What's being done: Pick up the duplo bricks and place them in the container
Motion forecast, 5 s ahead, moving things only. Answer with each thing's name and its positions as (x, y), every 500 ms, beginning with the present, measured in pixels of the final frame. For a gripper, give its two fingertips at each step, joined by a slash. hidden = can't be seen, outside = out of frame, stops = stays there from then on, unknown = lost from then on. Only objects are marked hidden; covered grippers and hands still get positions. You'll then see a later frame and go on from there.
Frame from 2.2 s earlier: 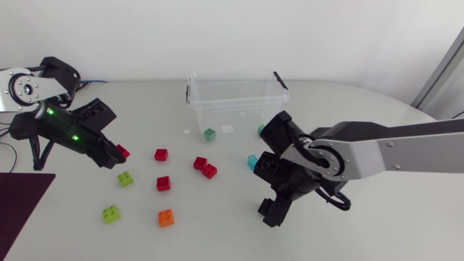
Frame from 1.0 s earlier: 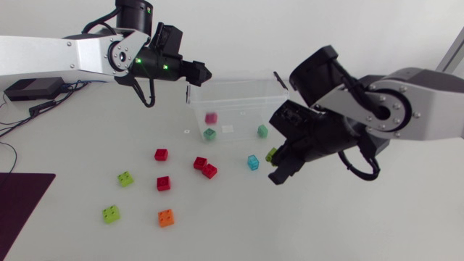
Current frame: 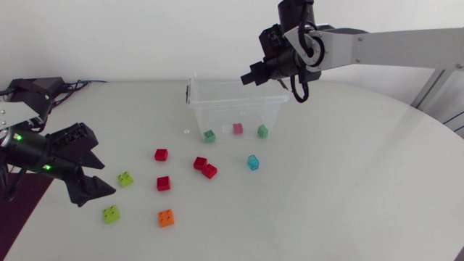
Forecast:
lime green duplo brick: (111, 214) (111, 214) (112, 211) (117, 186) (140, 129) (173, 80) (206, 112) (224, 125) (236, 124) hidden hidden
light blue duplo brick: (253, 162) (253, 162) (253, 162) (253, 162) (253, 162) (253, 163) (266, 154) (263, 115) (256, 79) hidden hidden
robot's left gripper: (106, 170)/(116, 196) (104, 198)/(109, 227) (111, 208)/(113, 229) (112, 196)/(113, 206) (141, 138)/(146, 146) (174, 73)/(182, 78) (199, 79)/(213, 84) (137, 69)/(163, 80) (110, 139)/(127, 158) (114, 167)/(125, 189) (122, 174)/(129, 186)
robot's right gripper: (253, 78)/(262, 75) (243, 90)/(268, 78) (245, 137)/(271, 121) (249, 170)/(272, 156) (247, 166)/(267, 155) (248, 169)/(261, 163) (263, 166)/(270, 163) (261, 100)/(269, 98) (251, 81)/(258, 80) (237, 89)/(262, 80) (217, 155)/(239, 134)

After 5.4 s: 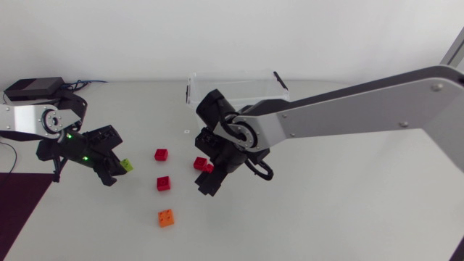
lime green duplo brick: (125, 166) (135, 116) (155, 102) (182, 111) (210, 120) (210, 120) (210, 120) (210, 120) (210, 120) (210, 120) hidden
red duplo brick: (210, 171) (210, 171) hidden hidden hidden (247, 67) (245, 90) (242, 115) hidden hidden (242, 115)
red duplo brick: (161, 154) (161, 154) (161, 154) (161, 154) (161, 154) (161, 154) (161, 154) (160, 153) (154, 134) (149, 103) (148, 89)
robot's left gripper: (123, 167)/(127, 175) (127, 124)/(132, 131) (147, 78)/(154, 83) (186, 67)/(193, 71) (176, 84)/(195, 93) (147, 126)/(168, 139) (142, 149)/(166, 158) (155, 154)/(174, 158) (151, 129)/(160, 130) (152, 100)/(161, 102) (146, 86)/(155, 87)
robot's right gripper: (206, 188)/(224, 165) (204, 180)/(221, 162) (206, 180)/(216, 170) (228, 173)/(234, 166) (240, 124)/(248, 119) (242, 73)/(251, 70) (240, 78)/(262, 72) (223, 131)/(249, 118) (214, 172)/(231, 153) (200, 179)/(213, 159) (196, 174)/(205, 160)

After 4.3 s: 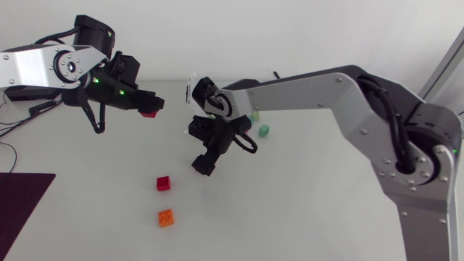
red duplo brick: (149, 111) (149, 91) (146, 86) (165, 72) (207, 88) (210, 125) (211, 132) (211, 132) hidden hidden hidden
red duplo brick: hidden (200, 163) (200, 165) (223, 167) (252, 131) (251, 78) (250, 69) (243, 99) hidden hidden hidden
red duplo brick: (163, 183) (163, 183) (163, 183) (163, 183) (163, 183) (163, 183) (163, 183) (163, 183) (155, 173) (145, 159) (131, 145)
green duplo brick: hidden hidden hidden hidden (215, 127) (222, 125) (224, 125) (224, 125) hidden hidden hidden
robot's left gripper: (150, 110)/(159, 112) (150, 89)/(159, 90) (147, 83)/(156, 84) (162, 68)/(171, 69) (203, 75)/(219, 78) (169, 87)/(192, 97) (144, 139)/(161, 161) (152, 157)/(161, 183) (163, 172)/(167, 197) (162, 169)/(164, 177) (136, 142)/(140, 150)
robot's right gripper: (202, 176)/(217, 156) (196, 174)/(208, 156) (197, 171)/(202, 164) (219, 176)/(224, 168) (249, 137)/(255, 130) (248, 72)/(257, 68) (245, 70)/(253, 68) (241, 83)/(262, 75) (228, 139)/(242, 118) (215, 208)/(218, 176) (184, 225)/(185, 192)

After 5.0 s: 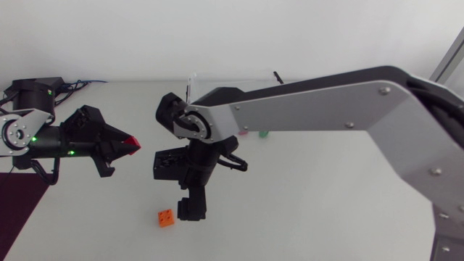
red duplo brick: (131, 145) (115, 131) (104, 119) (146, 93) (187, 67) (208, 127) stops
orange duplo brick: (166, 217) (166, 217) (166, 220) (200, 166) (235, 111) (254, 58) (252, 85) (261, 117) (263, 124) stops
robot's left gripper: (136, 142)/(140, 150) (120, 128)/(125, 134) (106, 115)/(112, 120) (133, 75)/(140, 78) (188, 59)/(195, 62) (203, 79)/(220, 86) (169, 71)/(194, 81) (130, 71)/(162, 84) (92, 83)/(131, 95) (56, 99)/(101, 109) (52, 126)/(97, 136)
robot's right gripper: (184, 225)/(185, 192) (172, 233)/(172, 202) (169, 227)/(169, 216) (195, 181)/(197, 170) (234, 118)/(240, 110) (249, 65)/(257, 60) (247, 73)/(257, 68) (257, 70)/(281, 58) (308, 78)/(342, 63) (358, 104)/(401, 92) (376, 137)/(423, 127)

